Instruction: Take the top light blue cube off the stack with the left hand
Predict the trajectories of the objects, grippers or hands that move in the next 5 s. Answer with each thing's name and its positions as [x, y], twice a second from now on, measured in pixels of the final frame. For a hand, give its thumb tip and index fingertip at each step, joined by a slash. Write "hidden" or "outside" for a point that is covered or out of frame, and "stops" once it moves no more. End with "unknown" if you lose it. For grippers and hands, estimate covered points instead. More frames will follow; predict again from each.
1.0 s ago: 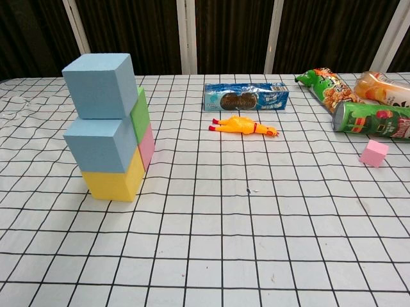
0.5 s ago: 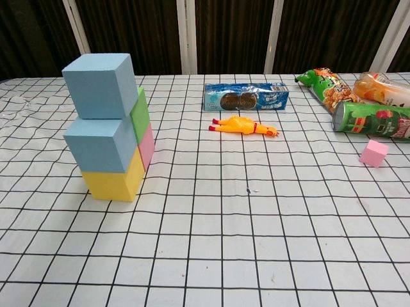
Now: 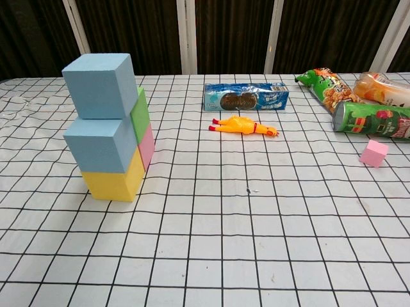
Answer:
light blue cube: [101, 86] [101, 86] [101, 86] [102, 86] [100, 86] [81, 56] hidden [29, 123] [132, 67] [129, 32] [65, 72]
light blue cube: [102, 139] [102, 139] [102, 139] [102, 139] [102, 139] [102, 139] [102, 139] [102, 139] [236, 173] [383, 186] [400, 174]
yellow cube: [113, 171] [113, 171] [113, 171] [113, 171] [113, 171] [113, 171] [113, 171] [113, 171] [147, 174] [168, 175] [168, 175]
green cube: [121, 115] [121, 115] [121, 115] [121, 115] [121, 115] [121, 115] [121, 115] [121, 115] [201, 121] [265, 135] [271, 142]
large pink cube: [129, 146] [129, 146] [129, 146] [129, 146] [129, 146] [129, 146] [129, 146] [129, 146] [159, 142] [177, 140] [177, 140]
left robot hand: outside outside [24, 95]/[79, 36] [85, 107]/[130, 51] [103, 98]/[135, 59] [89, 70]/[119, 32] outside [28, 140]/[60, 106] [135, 85]/[163, 47] [137, 50]/[158, 14] [71, 89]/[91, 47]

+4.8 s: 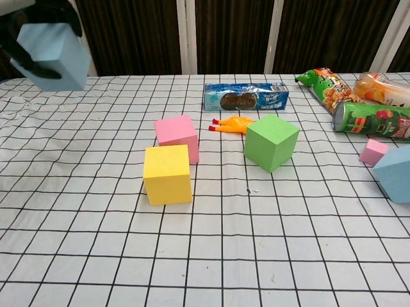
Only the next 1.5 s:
light blue cube: [51, 57] [86, 95] [109, 120] [115, 127]
left robot hand: [60, 77]/[80, 35] [88, 108]/[107, 66] [102, 108]/[123, 46] outside

